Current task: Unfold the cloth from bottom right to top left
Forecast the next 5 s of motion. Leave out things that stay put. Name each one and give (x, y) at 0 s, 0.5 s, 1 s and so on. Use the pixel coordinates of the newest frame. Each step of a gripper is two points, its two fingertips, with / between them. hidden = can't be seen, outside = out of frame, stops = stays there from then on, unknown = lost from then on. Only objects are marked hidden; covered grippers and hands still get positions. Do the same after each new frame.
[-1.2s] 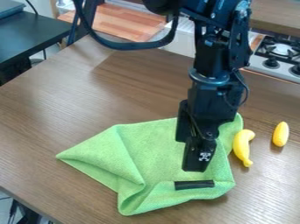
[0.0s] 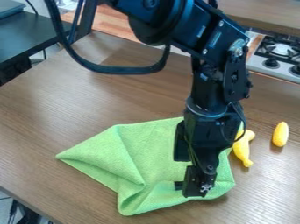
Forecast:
green cloth: (162, 158) (162, 158) (162, 159) (161, 157) (161, 154) (161, 151) (160, 148) (159, 145) (157, 140) (156, 139) (153, 137)
black robot gripper: (193, 196)/(183, 160) (197, 199)/(190, 172) (201, 198)/(197, 185) (193, 182)/(191, 176) (182, 162)/(179, 156) (170, 141)/(167, 136) (158, 119)/(156, 115) (149, 101)/(147, 96) (145, 96)/(142, 92) (138, 89)/(136, 85) (132, 80)/(130, 75)

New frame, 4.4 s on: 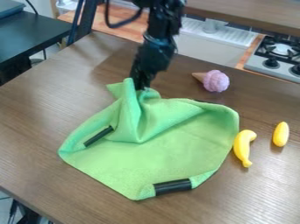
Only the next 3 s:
green cloth: (156, 139) (154, 138) (151, 136) (150, 133) (150, 130) (151, 123) (151, 128)
black robot gripper: (139, 91)/(137, 87) (133, 82)/(131, 77) (127, 72)/(126, 68) (130, 62)/(128, 58) (134, 52)/(131, 48) (130, 44)/(128, 40) (129, 44)/(125, 36)

